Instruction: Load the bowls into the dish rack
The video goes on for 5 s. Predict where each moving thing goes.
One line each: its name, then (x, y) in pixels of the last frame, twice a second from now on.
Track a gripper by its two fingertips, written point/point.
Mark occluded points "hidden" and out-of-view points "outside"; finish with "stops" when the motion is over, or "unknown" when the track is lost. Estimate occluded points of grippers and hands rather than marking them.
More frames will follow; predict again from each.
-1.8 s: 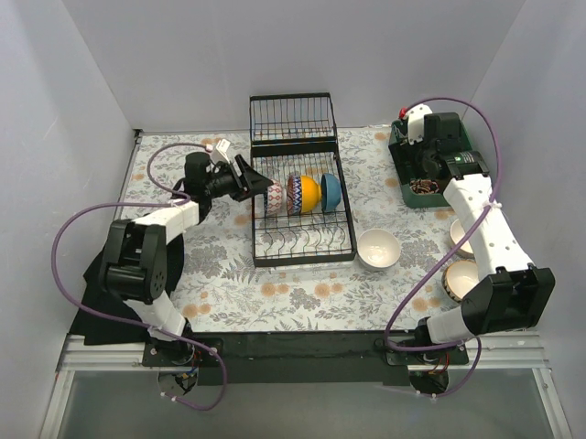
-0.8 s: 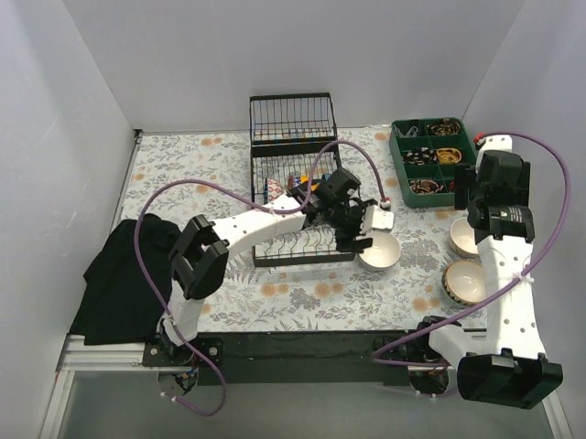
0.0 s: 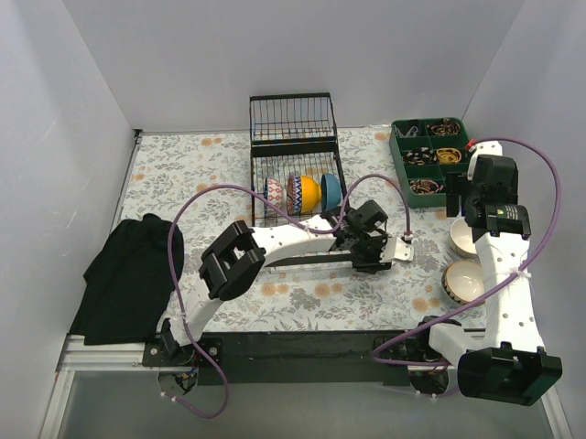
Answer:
white bowl: (378, 249) hidden (377, 205) (360, 194) (342, 189) (332, 205) (339, 210) (339, 216) (331, 229) stops
robot's left gripper: (376, 264)/(375, 274) (388, 264)/(387, 266) (386, 221)/(387, 222) (365, 186)/(366, 186) (345, 176)/(346, 174) (336, 189)/(337, 187) (344, 198)/(345, 196) (342, 203)/(343, 202) (335, 216)/(336, 215) stops
robot's right gripper: (461, 205)/(501, 204) (463, 202)/(503, 201) (475, 186)/(517, 186) (472, 190)/(513, 190) (467, 197)/(507, 194) (471, 186)/(511, 183) (471, 193)/(511, 187) (469, 197)/(509, 190) (467, 201)/(505, 195) stops

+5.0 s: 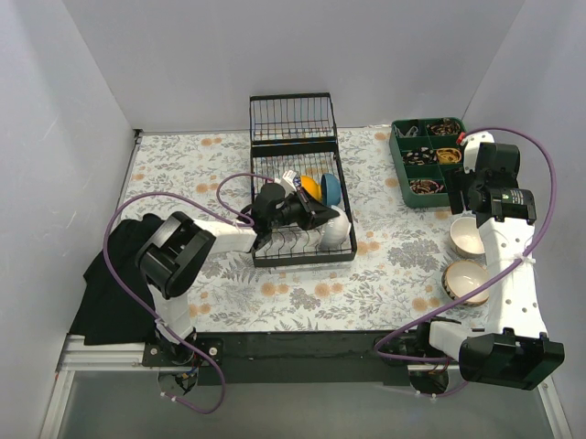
robot's left gripper: (338, 215)/(339, 213) (341, 213)/(342, 211) (333, 219)/(333, 217) (318, 235)/(327, 220) (301, 221)/(312, 198) (279, 170)/(296, 157) (229, 131)/(259, 137) (227, 139)/(257, 144) (220, 140)/(252, 147) (213, 151)/(245, 159) (207, 153)/(240, 162)
robot's right gripper: (464, 202)/(501, 195) (464, 202)/(501, 195) (463, 202)/(499, 195) (460, 206)/(497, 199) (460, 218)/(497, 211) (446, 251)/(478, 241) (446, 250)/(476, 242) (442, 247)/(458, 242) (428, 243)/(428, 243) (390, 266)/(391, 266) (374, 291)/(374, 291)

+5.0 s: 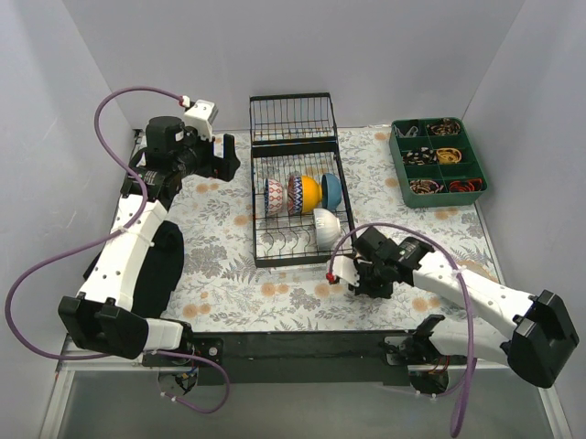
beige bowl: hidden hidden hidden (340, 284) (340, 284) (339, 284) (341, 279) (350, 260) (298, 196) (297, 204) (291, 219)
robot's left gripper: (206, 152)/(240, 162) (198, 152)/(233, 162) (212, 143)/(242, 165) (309, 244)/(315, 281) (334, 287)/(339, 317) (344, 288)/(350, 313) (344, 298)/(345, 302) (353, 263)/(354, 267) (302, 205)/(304, 206) (296, 203)/(297, 203) (290, 216)/(290, 215)
robot's right gripper: (371, 294)/(371, 294) (346, 303)/(346, 302) (348, 306)/(343, 280) (398, 223)/(425, 204) (450, 199)/(489, 198) (461, 204)/(502, 206) (459, 209)/(500, 210) (455, 203)/(493, 201) (453, 203)/(487, 198) (458, 200)/(492, 194) (458, 202)/(493, 195)

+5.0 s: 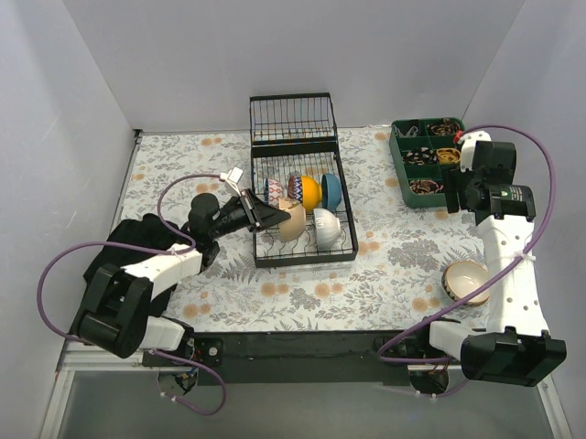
beige bowl: (291, 219) (295, 226) (307, 228) (311, 227) (312, 228) (307, 230) stops
cream bowl with dark stripes: (466, 282) (466, 282) (466, 282) (466, 282) (466, 282) (466, 282) (466, 282) (466, 282) (466, 279) (467, 274) (427, 262)
pale green bowl: hidden hidden hidden hidden hidden hidden hidden hidden hidden (465, 282) (427, 267)
robot's left gripper: (290, 215)/(290, 214) (293, 219)/(294, 218) (304, 223)/(305, 222) (310, 219)/(311, 218) (313, 223)/(313, 222) (303, 225)/(304, 222) (287, 220)/(299, 212) (246, 213)/(267, 209) (240, 191)/(262, 189) (232, 182)/(255, 180) (212, 178)/(235, 175)
robot's right gripper: (459, 201)/(493, 195) (457, 204)/(491, 197) (457, 209)/(490, 202) (456, 213)/(488, 206) (452, 214)/(483, 207) (449, 215)/(479, 207) (449, 227)/(477, 216) (442, 293)/(463, 278) (437, 300)/(457, 285) (449, 291)/(452, 289) (411, 286)/(412, 282)

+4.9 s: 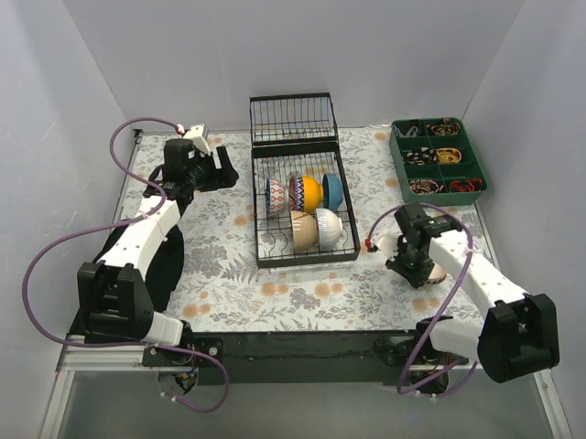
cream bowl with dark stripes: (427, 262) hidden (320, 279) (302, 288) (299, 289) stops
robot's left gripper: (214, 178)/(237, 175) (197, 183)/(221, 180) (189, 181)/(215, 179) (180, 174)/(214, 173) (199, 160)/(228, 176) (276, 245)/(281, 272) (295, 275)/(299, 300) (299, 290)/(303, 314) (299, 299)/(302, 320) (302, 311)/(303, 323) (300, 308)/(300, 313)
robot's right gripper: (415, 285)/(416, 281) (375, 289)/(374, 284) (329, 298)/(327, 294) (314, 322)/(302, 302) (308, 271)/(306, 240) (396, 192)/(427, 178) (414, 215)/(448, 205) (424, 228)/(461, 222) (425, 231)/(460, 228) stops

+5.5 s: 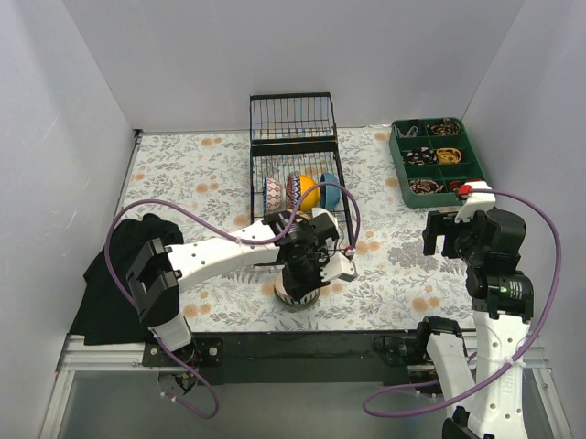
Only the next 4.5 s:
cream bowl with dark stripes: (297, 283) (293, 268) (226, 208) (208, 218) (211, 221) (215, 214) (243, 184) (272, 221) (274, 224) (277, 229)
robot's left gripper: (298, 298)/(298, 300) (294, 287)/(294, 290) (239, 224)/(240, 226) (217, 233)/(218, 235) (220, 234)/(223, 237) (221, 233)/(223, 234) (254, 193)/(256, 195) (276, 226)/(276, 227) stops
robot's right gripper: (425, 231)/(460, 228) (424, 231)/(460, 228) (425, 232)/(461, 228) (426, 232)/(461, 229) (428, 232)/(463, 229) (428, 232)/(463, 229) (428, 233)/(462, 230) (435, 230)/(469, 226) (440, 232)/(475, 228) (443, 229)/(478, 226)

